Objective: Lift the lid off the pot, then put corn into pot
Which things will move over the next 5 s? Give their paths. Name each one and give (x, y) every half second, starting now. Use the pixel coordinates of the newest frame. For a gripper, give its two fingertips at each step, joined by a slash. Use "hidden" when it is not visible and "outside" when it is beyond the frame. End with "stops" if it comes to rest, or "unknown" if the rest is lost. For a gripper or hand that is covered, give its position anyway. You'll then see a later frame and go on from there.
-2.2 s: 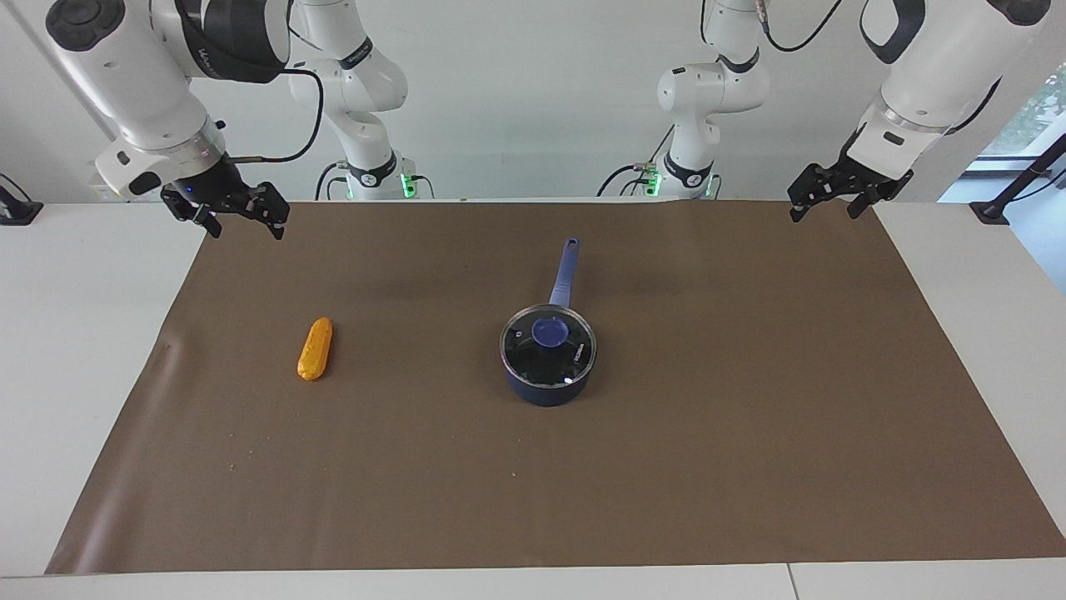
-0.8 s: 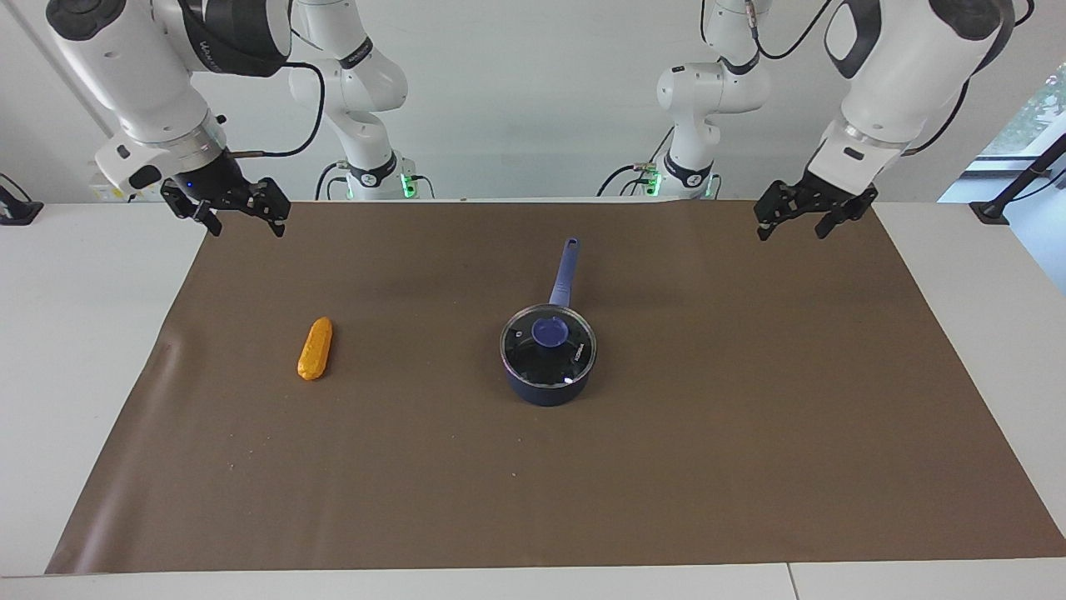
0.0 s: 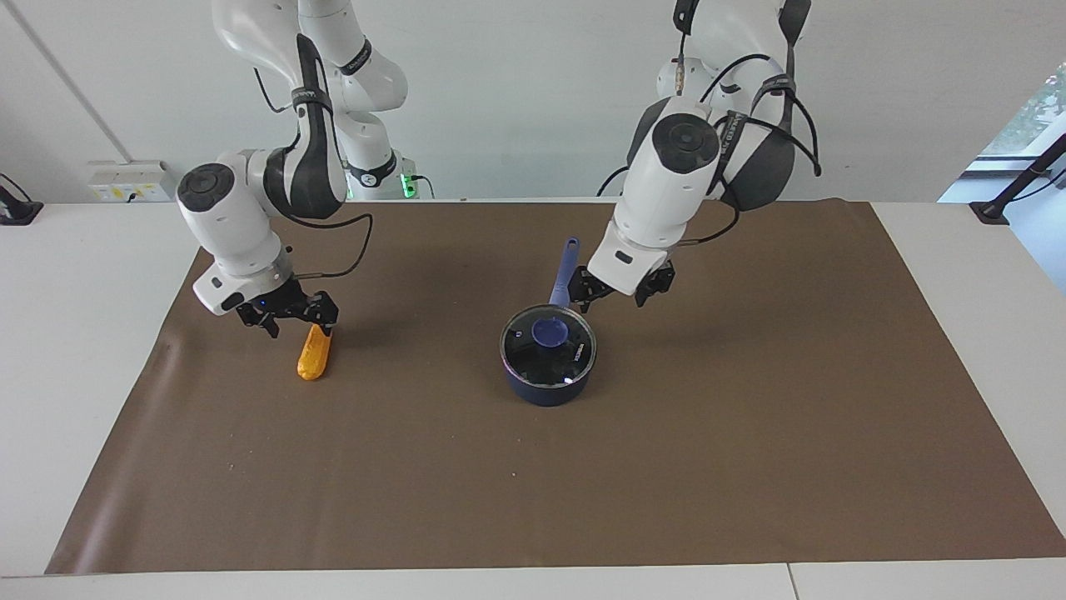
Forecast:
yellow corn cob: (315, 348) (315, 348) (325, 347) (340, 345) (360, 345) (360, 345) (360, 345) (360, 345) (363, 345) (382, 343) (485, 333)
glass lid with blue knob: (548, 345) (548, 345) (548, 345) (548, 345) (548, 345) (548, 345) (548, 345) (548, 345) (549, 341) (574, 328) (734, 316)
robot's left gripper: (583, 309)/(635, 303) (529, 318)/(579, 315) (525, 325)/(575, 324) (525, 328)/(575, 329) (523, 333)/(572, 334) (524, 334)/(573, 335) (526, 336)/(570, 337) (530, 337)/(566, 338) (531, 337)/(566, 338) (546, 310)/(583, 310) (729, 307)/(768, 307)
robot's right gripper: (277, 334)/(326, 332) (301, 345)/(346, 343) (316, 348)/(336, 347) (333, 336)/(355, 334) (351, 336)/(373, 334) (351, 336)/(373, 335) (351, 336)/(373, 335) (351, 336)/(373, 335) (354, 336)/(376, 335) (363, 335)/(385, 334) (474, 322)/(496, 321)

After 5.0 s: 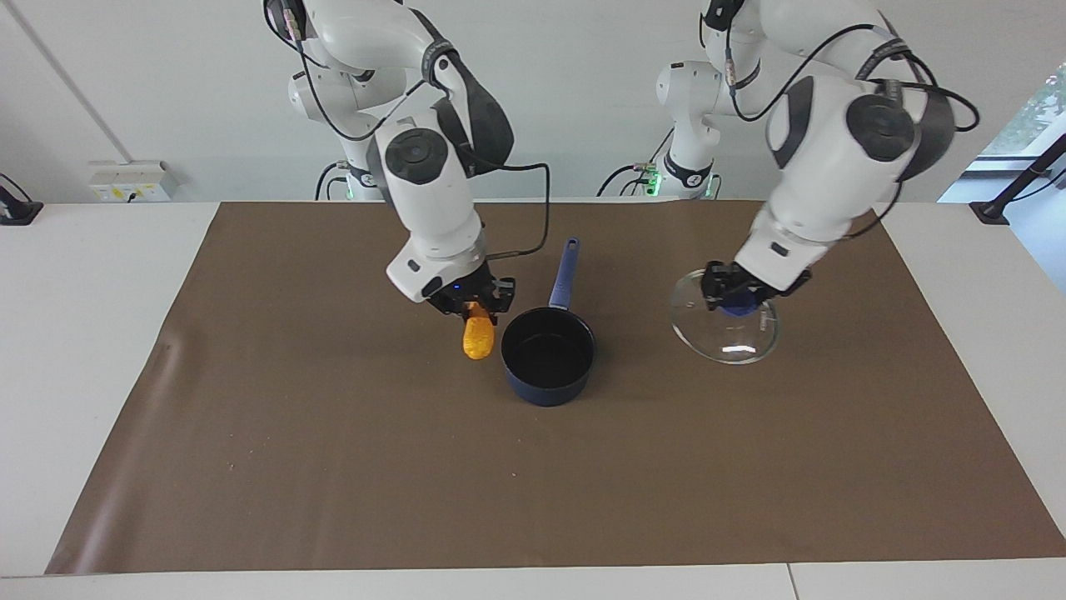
yellow corn cob: (478, 332) (553, 351) (553, 358) (550, 360) stops
glass lid with blue knob: (725, 315) (826, 327) (802, 329) (794, 333) stops
robot's left gripper: (710, 306)/(748, 304) (824, 320)/(857, 319) (799, 321)/(828, 320) (791, 328)/(819, 326) (788, 329)/(817, 327) (786, 327)/(826, 325) (804, 323)/(849, 322) (807, 288)/(856, 287) (781, 230)/(832, 230) (792, 220)/(845, 220) (783, 221)/(839, 222)
robot's right gripper: (463, 323)/(486, 322) (543, 345)/(565, 344) (543, 354)/(563, 354) (533, 347)/(566, 345) (490, 315)/(544, 315) (300, 242)/(363, 241) (250, 243)/(309, 240) (227, 238)/(285, 239) (225, 242)/(285, 242) (224, 240)/(284, 240) (217, 236)/(277, 236)

